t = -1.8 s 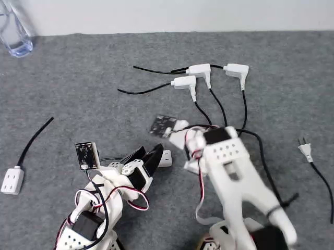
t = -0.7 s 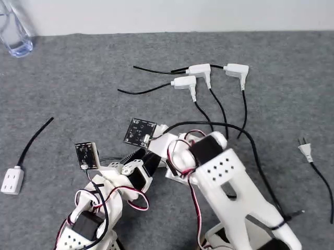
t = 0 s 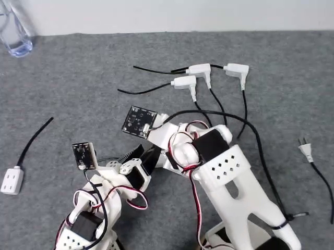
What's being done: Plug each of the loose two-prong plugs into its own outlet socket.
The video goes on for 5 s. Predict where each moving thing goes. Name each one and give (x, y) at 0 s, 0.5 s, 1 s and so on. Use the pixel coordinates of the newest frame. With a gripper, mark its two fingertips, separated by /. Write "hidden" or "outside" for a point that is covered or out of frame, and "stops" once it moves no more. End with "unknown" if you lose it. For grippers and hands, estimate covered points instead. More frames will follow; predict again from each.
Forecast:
left gripper: (141, 145)/(159, 144) (141, 145)/(158, 145) (141, 145)/(158, 145) (140, 144)/(157, 144) (127, 145)/(144, 140) (95, 150)/(110, 139) (89, 152)/(104, 141) stops
right gripper: (166, 165)/(171, 155) (164, 164)/(169, 155) (164, 164)/(169, 155) (165, 164)/(171, 155) (171, 162)/(175, 150) (174, 155)/(176, 137) (172, 154)/(170, 133) (171, 158)/(169, 137) (170, 159)/(168, 139) (169, 160)/(167, 141) (167, 161)/(165, 143)

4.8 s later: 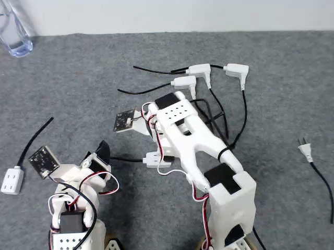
white outlet socket with black cord: (158, 159) (156, 160) (155, 160) (154, 160) (153, 161) hidden hidden hidden hidden hidden (211, 87)
right gripper: (168, 161)/(166, 142) (166, 162)/(164, 144) (163, 163)/(161, 146) (158, 167)/(158, 149) (154, 170)/(154, 152) (179, 137)/(180, 120) (204, 104)/(206, 87) (212, 96)/(216, 80) (221, 94)/(226, 78) (227, 113)/(236, 98) (234, 132)/(246, 118)

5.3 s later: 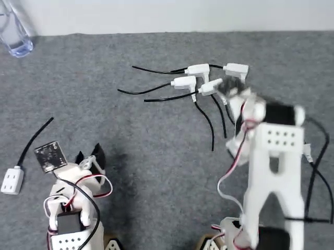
white outlet socket with black cord: (13, 180) (13, 180) (13, 180) (13, 180) (13, 180) (12, 179) (11, 179) (21, 161) (67, 140) (121, 147) (138, 156)
left gripper: (80, 151)/(98, 143) (66, 167)/(81, 156) (19, 163)/(25, 155) (0, 165)/(3, 163) (0, 170)/(9, 179) (1, 171)/(16, 184) (2, 170)/(20, 182) (13, 154)/(29, 166) (62, 132)/(72, 150) (118, 138)/(122, 159) (135, 147)/(139, 167)
right gripper: (235, 154)/(247, 142) (222, 174)/(235, 167) (218, 174)/(232, 167) (217, 174)/(230, 167) (217, 174)/(230, 167) (217, 174)/(230, 167) (217, 174)/(230, 167) (219, 173)/(233, 167) (234, 170)/(248, 167) (250, 167)/(266, 167) (251, 166)/(267, 168)

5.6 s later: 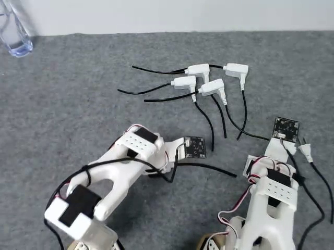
white outlet socket with black cord: (159, 166) (156, 154) (158, 153) (159, 151) stops
left gripper: (156, 157)/(158, 176) (153, 145)/(157, 164) (151, 143)/(156, 165) (143, 140)/(147, 162) (139, 138)/(145, 159) (122, 141)/(135, 156) (89, 155)/(105, 153) (84, 162)/(99, 160) (84, 162)/(99, 158) (84, 162)/(99, 156) (83, 162)/(99, 155)
right gripper: (253, 166)/(269, 168) (253, 166)/(268, 168) (252, 166)/(267, 168) (252, 166)/(267, 168) (251, 166)/(267, 168) (250, 165)/(266, 166) (259, 164)/(276, 163) (291, 165)/(309, 159) (293, 161)/(311, 154) (294, 158)/(312, 150) (296, 156)/(313, 148)

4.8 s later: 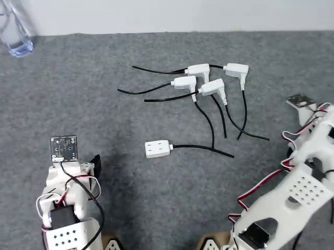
white two-prong plug with black cord: (306, 153) (306, 153) (306, 153) (306, 153) (271, 153) (224, 149) (183, 154) (160, 160) (149, 168) (142, 172) (142, 172)
left gripper: (83, 162)/(99, 155) (83, 162)/(99, 155) (83, 162)/(99, 155) (83, 162)/(99, 155) (97, 152)/(116, 147) (118, 141)/(139, 138) (131, 138)/(149, 133) (143, 147)/(159, 146) (136, 148)/(158, 141) (102, 153)/(125, 141) (35, 168)/(50, 152)
right gripper: (295, 156)/(313, 147) (297, 155)/(313, 148) (301, 155)/(312, 149) (301, 155)/(312, 149) (266, 156)/(274, 149) (220, 154)/(226, 144) (180, 159)/(187, 149) (163, 162)/(170, 150) (170, 160)/(175, 146) (175, 159)/(179, 144) (170, 161)/(175, 146)

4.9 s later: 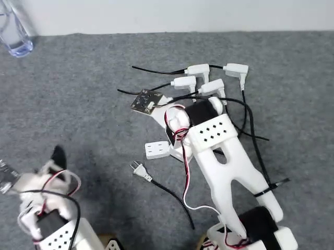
white two-prong plug with black cord: (142, 172) (142, 172) (142, 172) (143, 172) (143, 172) (177, 168) (202, 170) (201, 178) stops
left gripper: (41, 162)/(58, 146) (29, 180)/(42, 168) (28, 187)/(41, 176) (27, 190)/(40, 180) (26, 193)/(39, 183) (26, 193)/(39, 183) (28, 191)/(41, 182) (32, 186)/(47, 175) stops
right gripper: (176, 160)/(181, 144) (150, 169)/(157, 153) (141, 174)/(148, 160) (140, 176)/(147, 163) (139, 177)/(146, 167) (174, 173)/(180, 163) (200, 175)/(205, 165) (198, 183)/(204, 173) stops

